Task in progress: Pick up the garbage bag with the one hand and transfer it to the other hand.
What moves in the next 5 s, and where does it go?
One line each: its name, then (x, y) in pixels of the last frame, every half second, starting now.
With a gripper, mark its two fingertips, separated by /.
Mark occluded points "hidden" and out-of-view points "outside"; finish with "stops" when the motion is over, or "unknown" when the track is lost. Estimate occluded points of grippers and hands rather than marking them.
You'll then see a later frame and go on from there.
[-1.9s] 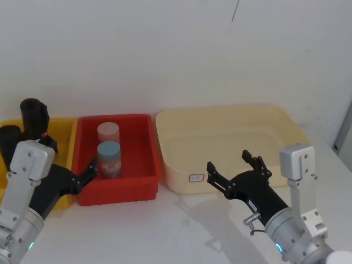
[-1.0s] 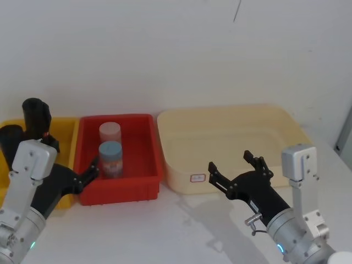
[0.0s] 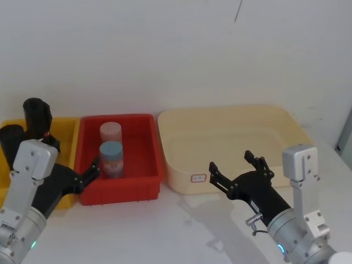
robot's left gripper: (60, 141)/(98, 157) (60, 141)/(98, 157) (65, 143)/(103, 160) (57, 155)/(97, 170) (32, 161)/(75, 174) (0, 164)/(43, 177) outside/(25, 170) outside/(22, 155) outside/(28, 153) (10, 138)/(41, 150) (22, 140)/(39, 146)

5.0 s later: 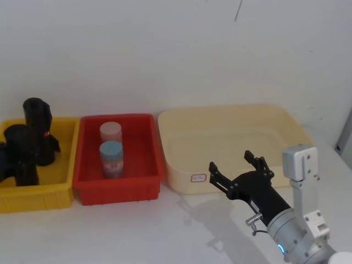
black garbage bag roll: (22, 156) (25, 154) (37, 124) (69, 103) (101, 93) (132, 103) (159, 113) (163, 123) (164, 118) (167, 124) (168, 127)
robot's left gripper: (22, 140)/(39, 146) (25, 137)/(39, 143) (38, 105)/(53, 113) (70, 76)/(83, 84) (107, 67)/(117, 75) (147, 75)/(154, 83) (171, 93)/(176, 101) (176, 103)/(180, 113) (177, 98)/(182, 109) (180, 104)/(184, 114) (181, 107)/(184, 117)
robot's right gripper: (209, 162)/(243, 150) (208, 157)/(241, 145) (198, 136)/(229, 120) (181, 138)/(210, 118) (172, 141)/(201, 117) (159, 147)/(188, 121) (156, 144)/(185, 120) (168, 148)/(196, 125) (167, 167)/(194, 143) (166, 159)/(194, 137) (167, 154)/(195, 132)

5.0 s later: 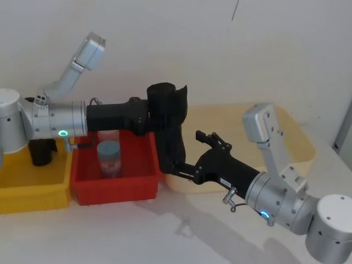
black garbage bag roll: (168, 127) (170, 125) (172, 127) (174, 130) (176, 131) (178, 127) (183, 119) (183, 117) (186, 124) (189, 132) (193, 141)
robot's left gripper: (181, 107)/(184, 117) (182, 104)/(186, 114) (187, 109)/(190, 119) (187, 112)/(190, 121) (187, 112)/(191, 121) (187, 110)/(192, 125) (180, 106)/(188, 127) (158, 95)/(171, 115) (128, 77)/(148, 97) (104, 74)/(131, 92) (90, 77)/(121, 94)
robot's right gripper: (167, 154)/(195, 132) (162, 161)/(191, 141) (159, 158)/(188, 139) (157, 159)/(182, 143) (161, 157)/(176, 146) (161, 155)/(177, 144) (166, 144)/(182, 135) (168, 142)/(183, 132) (168, 129)/(183, 120) (179, 115)/(194, 110) (188, 111)/(209, 108)

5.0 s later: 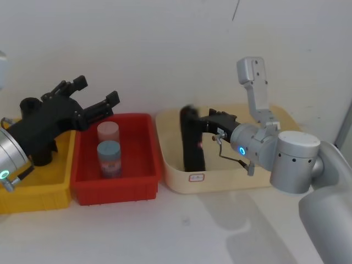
black garbage bag roll: (193, 141) (196, 148) stops
robot's left gripper: (90, 77)/(121, 94) (85, 78)/(117, 95) (84, 78)/(116, 95) (83, 78)/(116, 95) (83, 78)/(116, 95) (75, 81)/(109, 97) (66, 81)/(100, 96) (68, 81)/(101, 96) stops
robot's right gripper: (188, 111)/(209, 108) (187, 112)/(216, 110) (184, 109)/(214, 107) (156, 111)/(187, 104) (121, 130)/(152, 118) (109, 140)/(139, 129) (106, 144)/(136, 134) (104, 148)/(134, 139) (98, 152)/(128, 141) (92, 155)/(120, 144) (96, 150)/(116, 143)

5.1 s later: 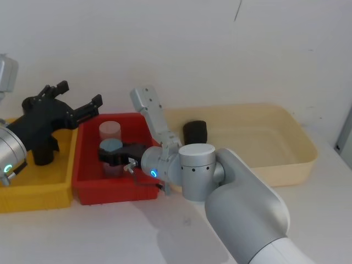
black garbage bag roll: (195, 148) (195, 148) (195, 148) (197, 148) (201, 147) stops
small jar with blue lid: (112, 158) (129, 133) (170, 106) (180, 123) (182, 151) (183, 162) stops
robot's right gripper: (98, 149)/(117, 143) (118, 122)/(138, 119) (165, 87)/(185, 87) (179, 104)/(201, 104) (174, 117)/(202, 115) (172, 105)/(202, 102) (159, 108)/(189, 100) (147, 117)/(178, 104) (144, 120)/(174, 106) stops

